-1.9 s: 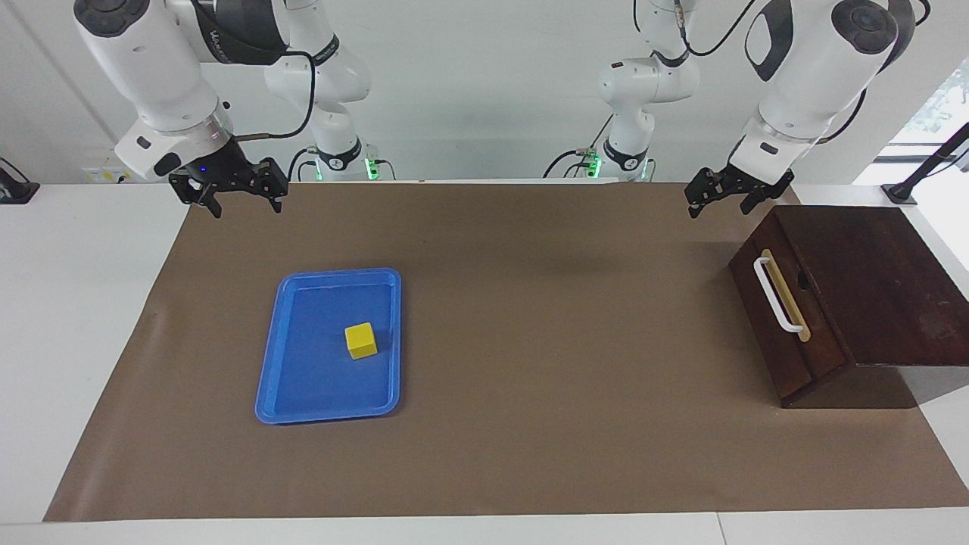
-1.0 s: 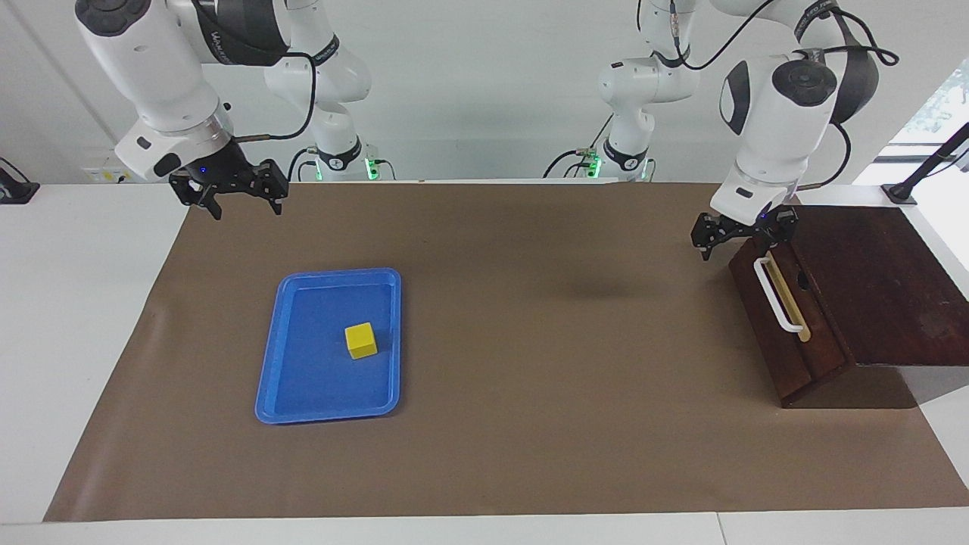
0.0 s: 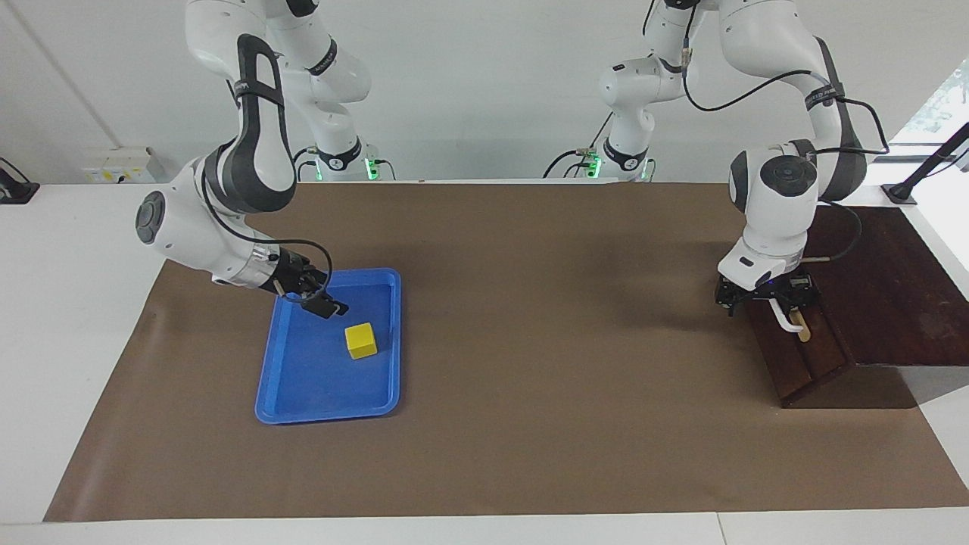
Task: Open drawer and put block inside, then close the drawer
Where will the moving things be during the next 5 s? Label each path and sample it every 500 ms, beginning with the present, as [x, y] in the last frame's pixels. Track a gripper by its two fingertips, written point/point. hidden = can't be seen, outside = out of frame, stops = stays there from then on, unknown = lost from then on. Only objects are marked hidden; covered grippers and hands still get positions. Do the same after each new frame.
yellow block: [360, 341] [360, 341] [360, 341] [359, 338] [359, 338] [359, 338] [359, 338] [359, 338] [358, 337] [364, 339] [412, 323]
wooden drawer with white handle: [845, 301] [799, 301] [766, 301] stops
robot's left gripper: [734, 313]/[785, 314] [660, 320]/[707, 314] [642, 313]/[687, 304] [628, 280]/[666, 257] [611, 288]/[627, 254] [612, 297]/[620, 261] [614, 298]/[619, 262] [616, 300]/[619, 263] stops
robot's right gripper: [327, 282]/[344, 309] [342, 307]/[351, 343] [343, 313]/[355, 349] [346, 313]/[358, 348] [340, 318]/[347, 355] [345, 317]/[351, 356] [349, 316]/[353, 355] [353, 317]/[357, 355] [360, 325]/[362, 347] [370, 329]/[372, 352] [423, 306]/[424, 331]

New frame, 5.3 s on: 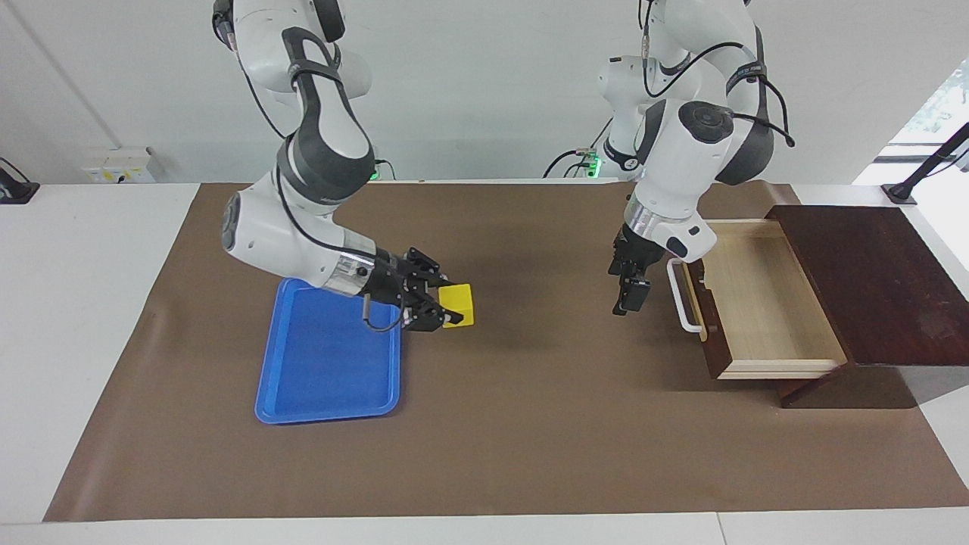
yellow block: [456, 306] [518, 292] [528, 292] [528, 293] [527, 293] [527, 292] [529, 291] [582, 287] [701, 278] [752, 281] [745, 294]
robot's left gripper: [620, 312]/[614, 275] [563, 312]/[555, 277] [552, 313]/[542, 279] [551, 319]/[538, 287] [539, 315]/[530, 290] [537, 314]/[531, 293] [537, 314]/[530, 293] [599, 309]/[590, 286] [755, 294]/[742, 271] [758, 303]/[748, 281] [763, 302]/[744, 264]
robot's right gripper: [461, 292]/[463, 317] [533, 277]/[538, 301] [529, 281]/[533, 305] [527, 282]/[530, 306] [527, 282]/[531, 306] [528, 281]/[531, 305] [523, 273]/[528, 312] [514, 276]/[517, 318] [429, 279]/[433, 321] [348, 255]/[382, 275] [256, 239]/[307, 238]

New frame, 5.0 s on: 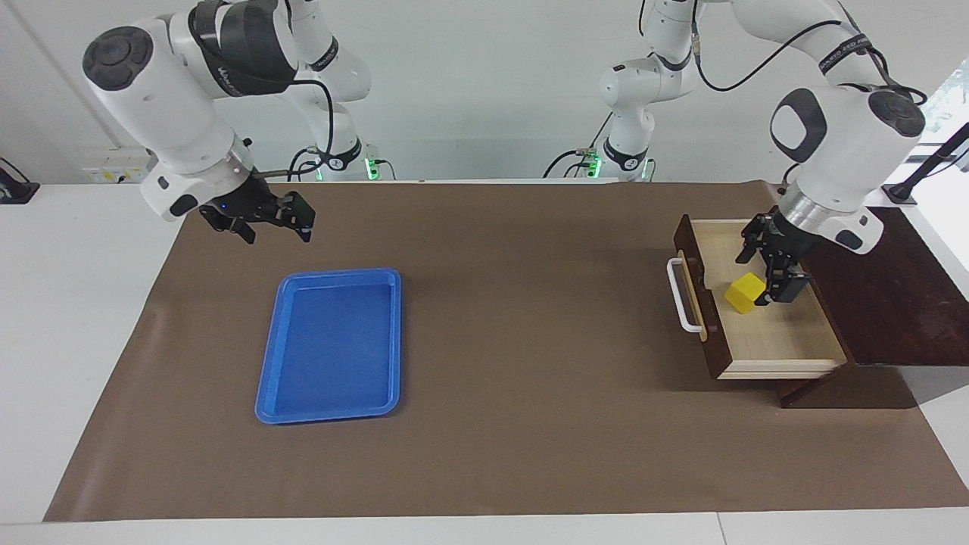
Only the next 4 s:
yellow block: [745, 294] [747, 292] [767, 292] [796, 294] hidden hidden hidden hidden hidden
wooden drawer with white handle: [762, 301] [763, 301] [784, 301] [829, 301] [845, 301] stops
robot's left gripper: [763, 302]/[744, 264] [672, 306]/[667, 268] [721, 310]/[713, 272] [799, 309]/[789, 271] [782, 308]/[784, 271] [744, 249]/[777, 225] [704, 226]/[747, 216] [689, 222]/[735, 216] [694, 221]/[741, 215]
robot's right gripper: [256, 239]/[307, 238] [230, 192]/[285, 188] [231, 201]/[285, 199] [227, 204]/[281, 202] [225, 205]/[279, 203] [225, 213]/[278, 211] [220, 217]/[272, 216] stops

